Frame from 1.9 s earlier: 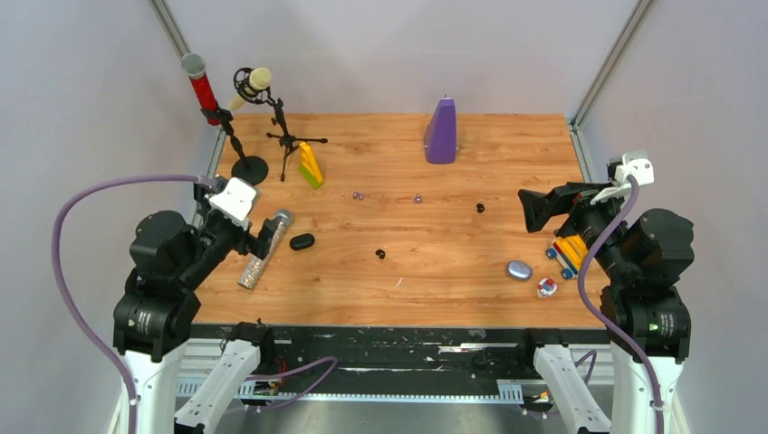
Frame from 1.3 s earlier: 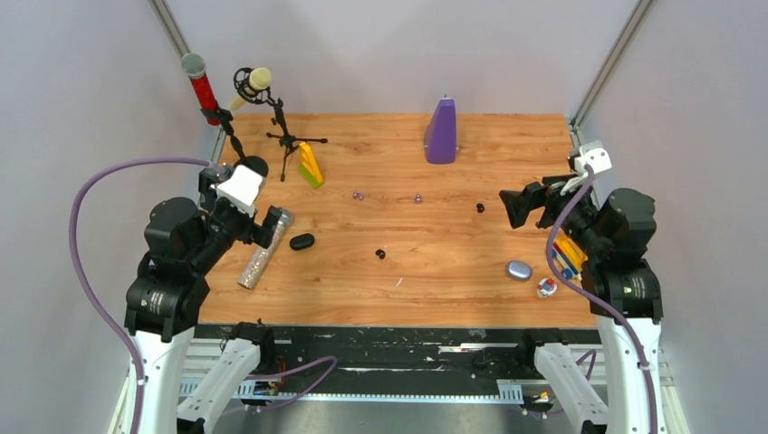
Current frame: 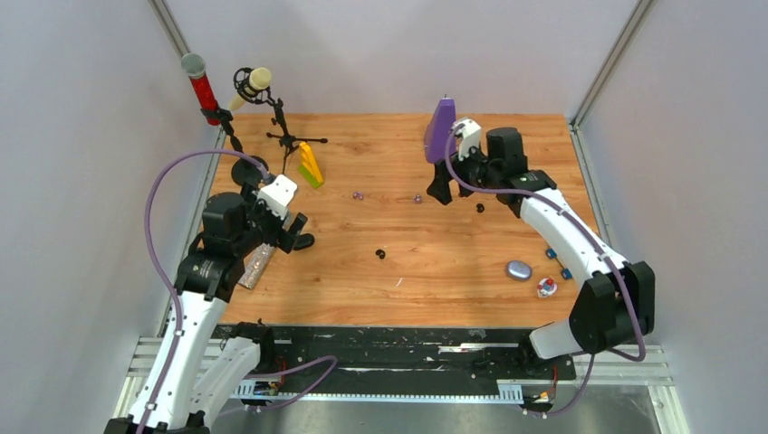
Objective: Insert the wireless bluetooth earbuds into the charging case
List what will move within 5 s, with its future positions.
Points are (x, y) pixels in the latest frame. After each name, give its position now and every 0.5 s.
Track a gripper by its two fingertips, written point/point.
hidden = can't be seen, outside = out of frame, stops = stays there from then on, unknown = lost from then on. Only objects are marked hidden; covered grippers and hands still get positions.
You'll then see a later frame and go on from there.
robot's left gripper: (270, 201)/(301, 222) (270, 206)/(301, 226) (270, 205)/(300, 225) (278, 209)/(303, 231) (289, 205)/(306, 230) (297, 219)/(310, 244) (297, 227)/(308, 250) (302, 233)/(307, 244) (306, 227)/(311, 238) (348, 201)/(353, 216) (370, 213)/(374, 228)
robot's right gripper: (428, 191)/(452, 175) (384, 218)/(401, 197) (382, 251)/(393, 231) (383, 253)/(395, 230) (386, 248)/(399, 222) (391, 237)/(405, 210) (394, 234)/(409, 207) (394, 234)/(408, 207) (395, 230)/(410, 207) (391, 209)/(404, 206) (382, 216)/(391, 216)

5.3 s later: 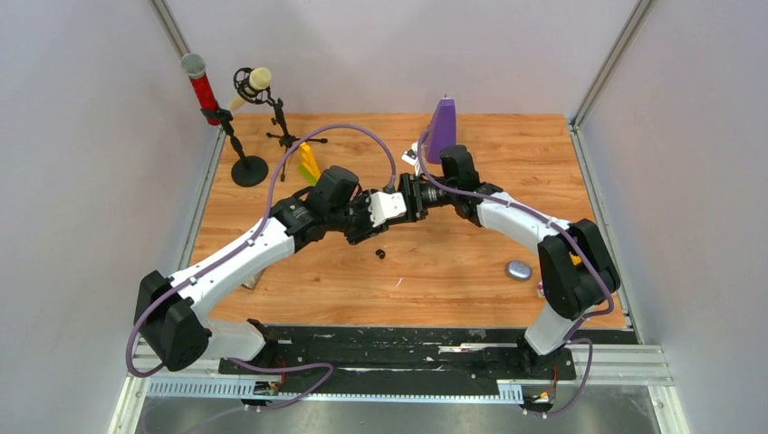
robot's left gripper: (374, 218)/(378, 233) (378, 222)/(382, 238) (378, 223)/(381, 239) (376, 215)/(384, 246) (359, 210)/(368, 244) (363, 213)/(371, 246) (376, 225)/(378, 255) (393, 238)/(392, 263) (396, 242)/(393, 267) (389, 234)/(392, 257) (353, 197)/(371, 219)
robot's right gripper: (377, 221)/(385, 221) (377, 223)/(382, 223) (374, 230)/(378, 230) (374, 230)/(377, 230) (396, 221)/(399, 220) (415, 239)/(416, 232) (417, 244)/(418, 236) (416, 249)/(416, 241) (414, 251)/(414, 243) (420, 245)/(421, 234) (447, 245)/(450, 237)

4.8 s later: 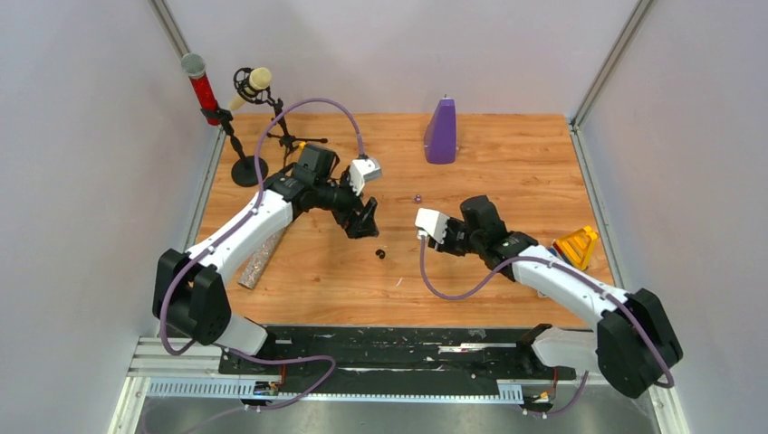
black earbud charging case: hidden hidden hidden (421, 257) (427, 253) (435, 249) (443, 249) stops
robot's left gripper: (365, 211)/(379, 234) (346, 190)/(366, 213) (341, 190)/(362, 211) (341, 190)/(361, 211) (334, 187)/(355, 207) (331, 185)/(353, 206) (332, 186)/(354, 207) (366, 192)/(385, 214) (424, 218)/(440, 241) (437, 238)/(452, 261) (439, 245)/(446, 255)
robot's right gripper: (437, 241)/(439, 232) (445, 240)/(449, 232) (428, 268)/(435, 248) (412, 258)/(423, 228) (408, 260)/(421, 229) (421, 246)/(438, 218) (439, 240)/(460, 217) (453, 215)/(479, 198) (496, 194)/(528, 184) (495, 196)/(525, 185) (489, 200)/(517, 187)

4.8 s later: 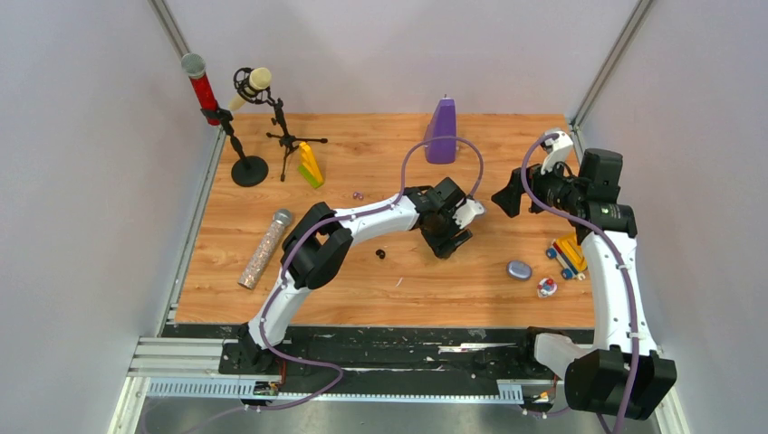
black earbud charging case: (445, 248) hidden hidden hidden hidden hidden hidden hidden hidden (442, 223) (443, 226)
robot's left gripper: (438, 241)/(448, 258) (435, 245)/(441, 256) (428, 194)/(434, 210) (424, 201)/(430, 216) (428, 210)/(434, 225) (429, 211)/(435, 225) (429, 213)/(435, 227) (430, 213)/(435, 227) (426, 203)/(440, 234) (409, 180)/(422, 211) (418, 204)/(423, 233)
robot's right gripper: (493, 197)/(523, 185) (484, 201)/(508, 189) (471, 202)/(478, 200) (451, 207)/(451, 205) (444, 210)/(444, 208) (441, 213)/(442, 211) (438, 215)/(439, 214) (437, 216)/(437, 216) (436, 217)/(437, 216) (444, 221)/(445, 217) (449, 230)/(450, 223)

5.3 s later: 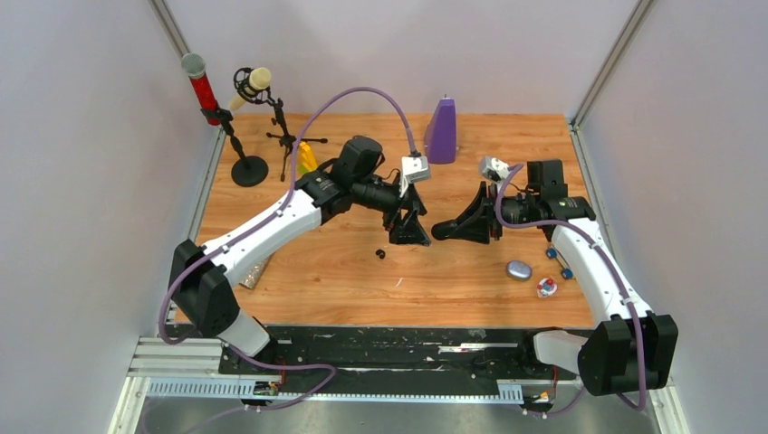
black earbud charging case: (444, 230) (444, 239) (445, 240) (445, 242) (445, 243) (444, 249) (445, 246) stops
robot's left gripper: (427, 215)/(430, 242) (431, 221)/(435, 247) (434, 225)/(438, 249) (437, 222)/(441, 246) (431, 217)/(438, 239) (420, 202)/(432, 223) (436, 231)/(437, 257) (439, 243)/(438, 261) (440, 249)/(440, 253) stops
robot's right gripper: (449, 233)/(450, 226) (450, 242)/(449, 234) (449, 244)/(448, 235) (448, 249)/(447, 240) (449, 248)/(448, 239) (448, 252)/(447, 243) (447, 248)/(446, 240) (448, 247)/(446, 239) (448, 245)/(446, 238) (448, 251)/(444, 233) (447, 244)/(445, 236)

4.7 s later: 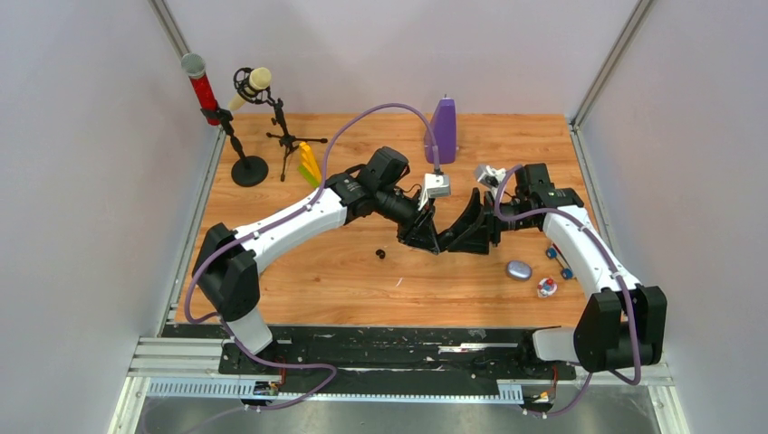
robot's left gripper: (439, 246)/(439, 251) (439, 246)/(439, 251) (438, 233)/(439, 258) (434, 224)/(437, 250) (434, 225)/(438, 249) (434, 224)/(439, 248) (425, 209)/(434, 232) (418, 199)/(427, 222) (408, 189)/(418, 216) (435, 218)/(442, 245) (433, 216)/(440, 242)

